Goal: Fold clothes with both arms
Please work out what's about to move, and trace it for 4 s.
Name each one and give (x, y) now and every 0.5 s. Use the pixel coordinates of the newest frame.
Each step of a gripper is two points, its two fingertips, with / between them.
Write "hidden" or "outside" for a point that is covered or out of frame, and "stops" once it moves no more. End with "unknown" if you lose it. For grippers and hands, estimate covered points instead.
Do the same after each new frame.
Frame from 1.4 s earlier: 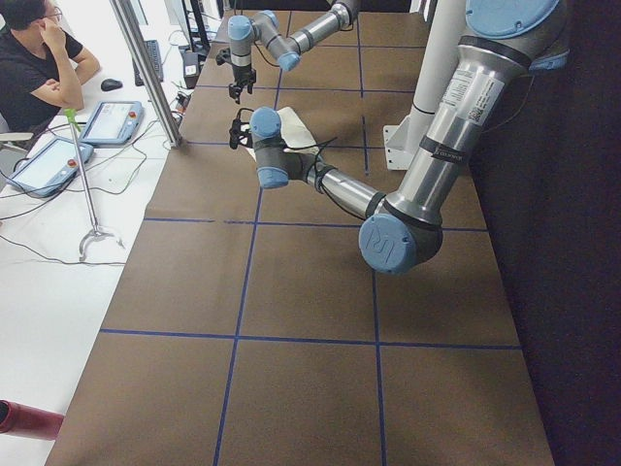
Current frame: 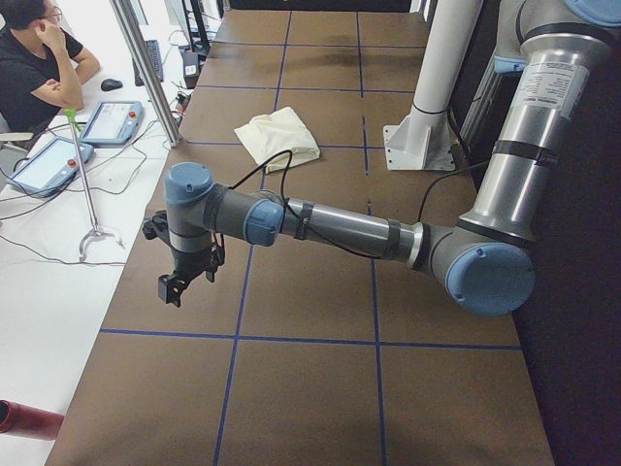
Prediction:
robot's left gripper: (179, 304)/(210, 281) (208, 328)/(237, 302) (230, 346)/(246, 312) (236, 338)/(248, 303) (238, 332)/(247, 296) stops
robot's right gripper: (286, 7)/outside (297, 6)/outside (303, 8)/(302, 1) (305, 6)/outside (308, 6)/outside (305, 2)/outside stops

